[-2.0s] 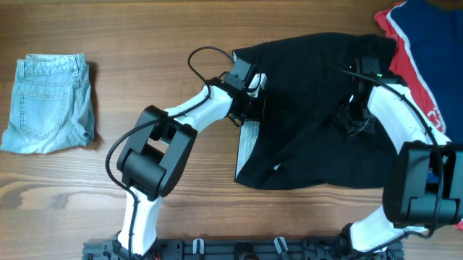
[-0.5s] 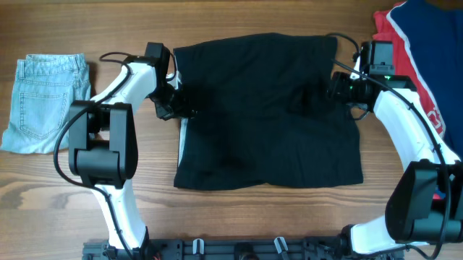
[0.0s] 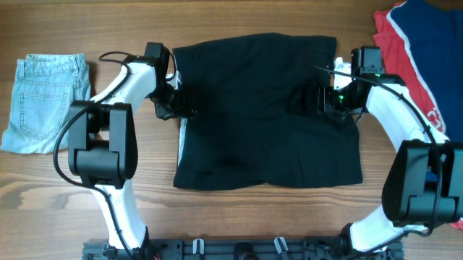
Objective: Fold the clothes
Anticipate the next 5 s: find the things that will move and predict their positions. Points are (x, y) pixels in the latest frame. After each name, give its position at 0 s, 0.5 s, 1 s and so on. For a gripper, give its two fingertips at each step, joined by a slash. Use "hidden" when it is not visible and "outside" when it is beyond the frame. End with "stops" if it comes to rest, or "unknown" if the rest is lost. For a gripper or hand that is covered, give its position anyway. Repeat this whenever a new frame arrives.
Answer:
black shorts: (266, 114) (266, 114) (265, 115) (265, 115) (265, 115) (264, 116) (262, 118) (254, 119) (244, 120) stops
robot's left gripper: (191, 115)/(191, 115) (191, 115)/(191, 115) (191, 114)/(192, 114) (191, 114)/(191, 114) (190, 114)/(190, 114) (190, 114)/(190, 114) (190, 114)/(190, 114) (159, 116)/(167, 114) (153, 146)/(168, 142) (156, 180)/(168, 172) (158, 196)/(171, 181)
robot's right gripper: (314, 105)/(334, 105) (301, 103)/(323, 99) (362, 86)/(369, 88) (376, 78)/(393, 83) (292, 50)/(313, 55) (313, 90)/(330, 98) (374, 96)/(393, 110) (348, 111)/(372, 122) (329, 149)/(352, 161) (309, 156)/(333, 164) (310, 160)/(334, 168)

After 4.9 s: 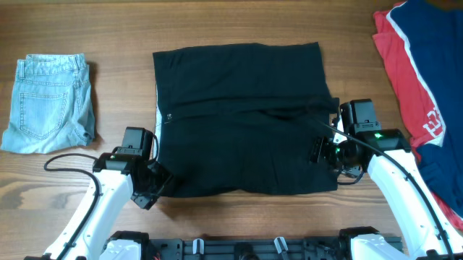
black shorts: (244, 120) (244, 120) (244, 121) (243, 123) (240, 128) (241, 123) (243, 110) (242, 104) (242, 102) (242, 104) (244, 116)
robot's left gripper: (157, 199)/(171, 184) (168, 188)/(168, 188) (170, 191)/(170, 191) (170, 198)/(170, 198) (166, 210)/(166, 210) (159, 169)/(159, 169) (153, 126)/(153, 126) (146, 99)/(146, 99) (122, 105)/(144, 80) (170, 108)/(170, 108) (172, 129)/(175, 127)
robot's right gripper: (309, 157)/(333, 165) (305, 170)/(337, 186) (301, 186)/(325, 208) (313, 187)/(314, 187) (330, 172)/(331, 172) (347, 124)/(347, 124) (323, 62)/(323, 62) (306, 45)/(307, 45) (297, 38)/(328, 47) (304, 72)/(335, 78) (313, 110)/(314, 111)

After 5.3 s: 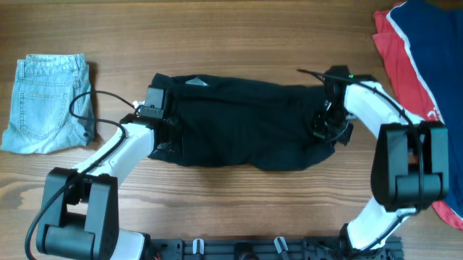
robot's left gripper: (171, 135)/(173, 133) (166, 134)/(169, 133) (171, 119)/(175, 117) (173, 124)/(177, 121) (173, 124)/(177, 121) (173, 124)/(177, 121) (173, 124)/(177, 121) (174, 123)/(176, 122) (140, 117)/(166, 103) (145, 117)/(170, 104) (167, 118)/(167, 118)
robot's right gripper: (320, 145)/(322, 146) (317, 126)/(349, 140) (308, 106)/(332, 110) (309, 112)/(329, 116) (319, 112)/(319, 112) (318, 109)/(325, 111) (329, 76)/(330, 76) (337, 96)/(343, 98) (306, 103)/(313, 104) (296, 108)/(303, 109) (295, 109)/(302, 109)

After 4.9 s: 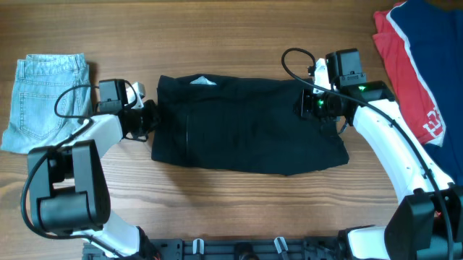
black shorts: (248, 124) (235, 123) (221, 122) (216, 125) (212, 129) (222, 132) (230, 133) (235, 133) (236, 134) stops
robot's left gripper: (164, 118)/(167, 116) (161, 114)/(161, 114) (154, 106)/(154, 106) (159, 94)/(159, 94) (165, 96)/(165, 96) (193, 99)/(193, 99) (212, 98)/(212, 98) (232, 102)/(232, 102) (239, 105)/(239, 105) (238, 106)/(254, 96) (193, 115)/(213, 109)
robot's right gripper: (295, 108)/(303, 109) (284, 112)/(284, 113) (233, 130)/(233, 130) (200, 152)/(200, 152) (245, 124)/(245, 124) (286, 144)/(286, 144) (284, 150)/(284, 150) (284, 150)/(284, 150) (284, 150)/(284, 150) (286, 152)/(286, 152) (291, 125)/(291, 125)

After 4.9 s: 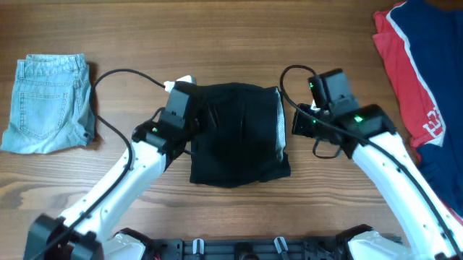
black shorts: (239, 135) (239, 141) (239, 147) (238, 152) (238, 157) (239, 160) (245, 159) (250, 158) (202, 126) (153, 95) (117, 89)
robot's left gripper: (199, 114)/(218, 108) (192, 139)/(209, 134) (196, 170)/(201, 168) (180, 109)/(215, 102) (170, 115)/(197, 106) (172, 175)/(192, 168) (179, 141)/(211, 135) (202, 126)/(229, 129) (240, 142)/(243, 143) (130, 81)/(130, 80) (52, 62)/(52, 61)
robot's right gripper: (302, 122)/(302, 122) (272, 156)/(272, 156) (289, 156)/(290, 156) (291, 130)/(293, 130) (260, 153)/(261, 153) (281, 156)/(287, 156) (289, 145)/(295, 145) (289, 145)/(295, 145) (293, 147)/(294, 147) (303, 129)/(307, 129) (306, 132)/(310, 132)

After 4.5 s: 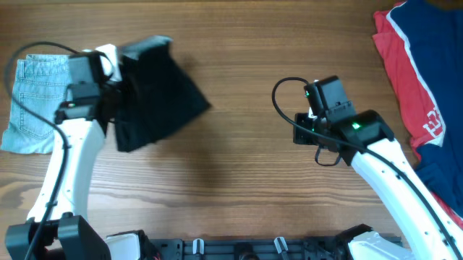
black shorts: (153, 95) (117, 89) (80, 83) (49, 81) (40, 94) stops
robot's left gripper: (130, 81)/(130, 80) (52, 62)/(52, 61) (25, 73)/(25, 73) (17, 86)/(17, 85) (6, 123)/(19, 103) outside (51, 67)/(84, 47) (146, 126)/(183, 122) (166, 159)/(203, 159) (135, 154)/(176, 158) (133, 154)/(175, 156)
robot's right gripper: (303, 129)/(307, 129) (306, 132)/(310, 132) (306, 131)/(310, 132) (307, 132)/(311, 132) (308, 131)/(311, 132) (305, 131)/(313, 131) (276, 113)/(312, 114) (278, 128)/(314, 131) (270, 161)/(308, 163) (278, 143)/(318, 145) (280, 140)/(321, 142)

